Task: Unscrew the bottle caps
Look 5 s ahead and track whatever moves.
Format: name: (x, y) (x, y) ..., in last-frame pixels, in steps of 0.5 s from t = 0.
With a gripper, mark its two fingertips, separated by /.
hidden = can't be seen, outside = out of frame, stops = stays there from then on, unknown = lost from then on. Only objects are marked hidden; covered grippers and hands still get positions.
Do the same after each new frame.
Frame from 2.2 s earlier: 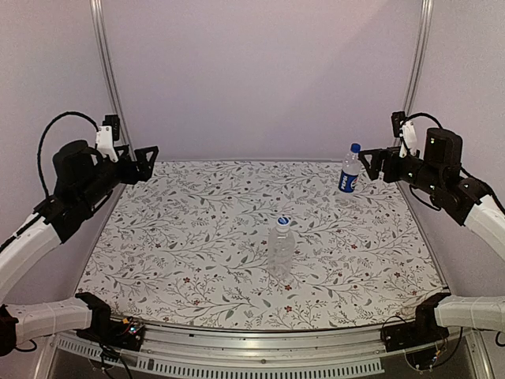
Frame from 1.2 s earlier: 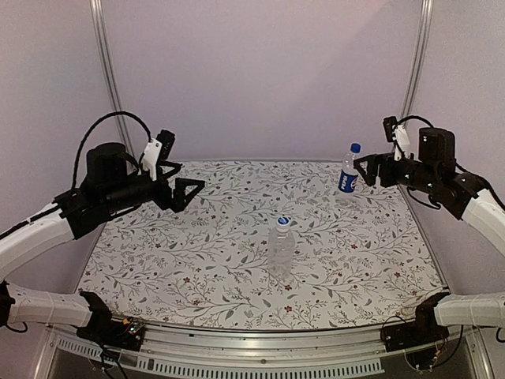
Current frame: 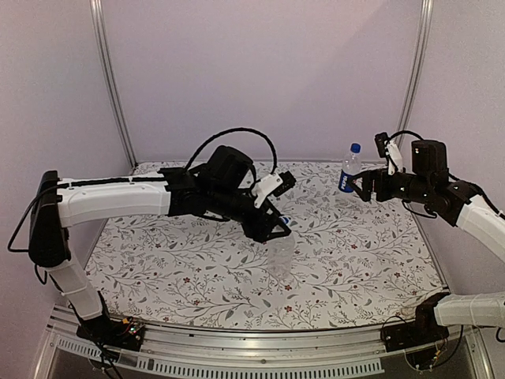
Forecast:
clear plastic bottle with white and blue cap: (281, 249) (281, 249) (279, 246) (277, 219) (277, 193) (278, 194) (279, 195) (281, 197) (285, 201) stops
robot's left gripper: (280, 218)/(289, 234) (282, 222)/(288, 232) (280, 221)/(285, 228) (254, 166)/(258, 171) (257, 164)/(260, 169) (258, 166)/(261, 171) (259, 168)/(262, 173) (259, 168)/(262, 173) (259, 167)/(263, 176) (262, 146)/(268, 164) (271, 150)/(273, 166)
robot's right gripper: (349, 180)/(372, 176) (348, 182)/(371, 177) (342, 183)/(363, 178) (302, 211)/(314, 188) (274, 219)/(285, 195) (270, 215)/(277, 192) (270, 215)/(275, 194) (269, 216)/(275, 193) (269, 216)/(273, 200) (282, 209)/(284, 194) (277, 215)/(276, 202)

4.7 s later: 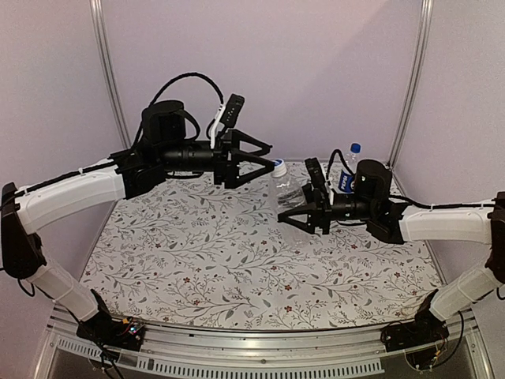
clear plastic bottle with white and blue cap: (290, 203) (286, 203) (283, 204) (283, 201) (283, 199) (283, 195) (285, 188) (278, 202) (279, 207) stops
robot's left gripper: (269, 150)/(273, 167) (274, 154)/(275, 167) (277, 161)/(276, 172) (278, 164)/(276, 172) (279, 165)/(277, 172) (282, 136)/(289, 138) (277, 149)/(295, 155) (278, 140)/(284, 163) (276, 148)/(270, 166) (279, 159)/(274, 170) (280, 162)/(277, 169)
robot's right gripper: (279, 216)/(279, 202) (275, 216)/(274, 203) (274, 222)/(270, 209) (274, 225)/(269, 212) (273, 223)/(269, 211) (271, 192)/(275, 181) (271, 197)/(275, 185) (269, 218)/(266, 205) (273, 223)/(266, 210) stops

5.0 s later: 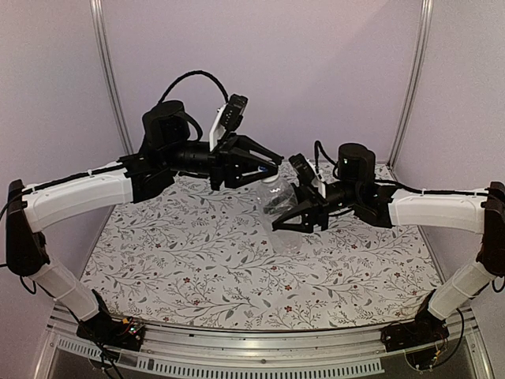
clear plastic bottle with white and blue cap: (279, 209) (276, 193) (276, 189) (276, 197) (277, 204) (277, 208) (275, 211) (274, 213) (274, 212) (273, 205) (272, 194)
robot's left gripper: (280, 162)/(277, 169) (284, 144)/(288, 149) (270, 143)/(279, 145) (267, 147)/(276, 150) (271, 143)/(284, 164) (270, 145)/(270, 163) (280, 158)/(275, 171) (281, 162)/(277, 172) (280, 164)/(277, 172) (267, 153)/(270, 158) (258, 144)/(267, 145)
robot's right gripper: (272, 224)/(265, 212) (266, 206)/(265, 194) (265, 198)/(270, 187) (266, 206)/(269, 194) (269, 218)/(264, 205) (272, 226)/(265, 213) (270, 228)/(262, 215) (269, 229)/(262, 217) (268, 229)/(261, 217) (264, 215)/(263, 204) (264, 203)/(267, 192)

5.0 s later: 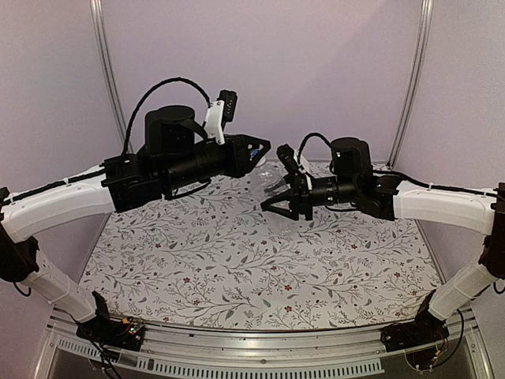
clear plastic bottle with white and blue cap: (272, 193) (271, 194) (278, 199) (277, 207) (277, 208) (274, 201) (270, 191) (273, 194) (273, 202) (271, 201) (270, 199)
robot's left gripper: (258, 144)/(266, 144) (254, 145)/(262, 146) (244, 126)/(259, 136) (264, 153)/(260, 171) (266, 161)/(262, 170) (261, 156)/(261, 162) (249, 146)/(256, 147) (238, 132)/(257, 133) (256, 136)/(254, 157) (267, 150)/(261, 167) (266, 149)/(262, 159)
robot's right gripper: (264, 203)/(267, 191) (265, 206)/(266, 193) (269, 211)/(267, 199) (270, 223)/(264, 211) (270, 224)/(264, 212) (266, 218)/(262, 206) (261, 201)/(265, 189) (264, 203)/(266, 192) (269, 219)/(262, 206) (266, 218)/(258, 205) (264, 215)/(256, 202)

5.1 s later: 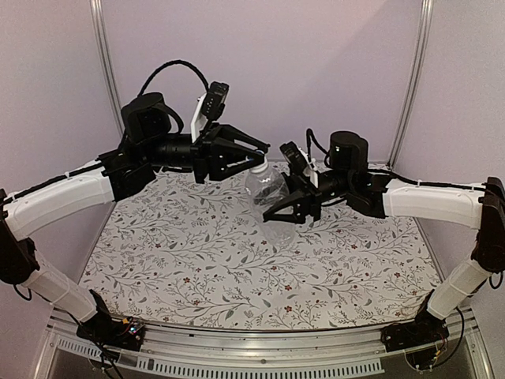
clear plastic bottle with white and blue cap: (270, 198) (266, 181) (267, 185) (269, 192) (269, 194) (269, 192) (268, 184) (266, 173) (266, 187) (267, 194) (267, 197)
robot's left gripper: (265, 149)/(262, 157) (258, 131)/(263, 135) (241, 125)/(259, 127) (243, 121)/(249, 136) (263, 136)/(256, 153) (268, 146)/(263, 155) (266, 135)/(268, 140) (256, 124)/(265, 125) (255, 120)/(274, 131) (262, 134)/(258, 154) (268, 148)/(263, 159)
robot's right gripper: (264, 214)/(256, 202) (257, 191)/(258, 180) (258, 188)/(262, 177) (261, 208)/(258, 195) (263, 210)/(256, 197) (262, 210)/(255, 198) (258, 197)/(255, 185) (255, 180)/(260, 169) (258, 201)/(257, 187) (261, 211)/(253, 198) (262, 214)/(253, 200)

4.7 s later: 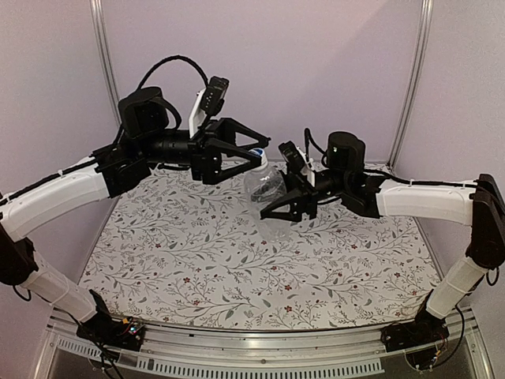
clear plastic bottle with white and blue cap: (267, 195) (267, 198) (264, 185) (263, 177) (265, 185) (267, 194) (267, 194) (265, 194) (262, 179) (262, 178) (264, 186)
robot's left gripper: (266, 141)/(259, 159) (268, 149)/(264, 158) (265, 135)/(269, 139) (252, 126)/(265, 128) (253, 120)/(273, 136) (260, 132)/(255, 155) (267, 145)/(262, 159) (266, 146)/(264, 153) (257, 129)/(262, 132) (253, 128)/(268, 130) (250, 125)/(263, 135)
robot's right gripper: (262, 213)/(253, 199) (262, 215)/(253, 202) (254, 200)/(251, 188) (252, 188)/(254, 176) (255, 202)/(253, 189) (261, 213)/(253, 200) (261, 213)/(253, 200) (259, 212)/(251, 198) (251, 188)/(253, 176) (253, 186)/(257, 175) (255, 203)/(252, 190)

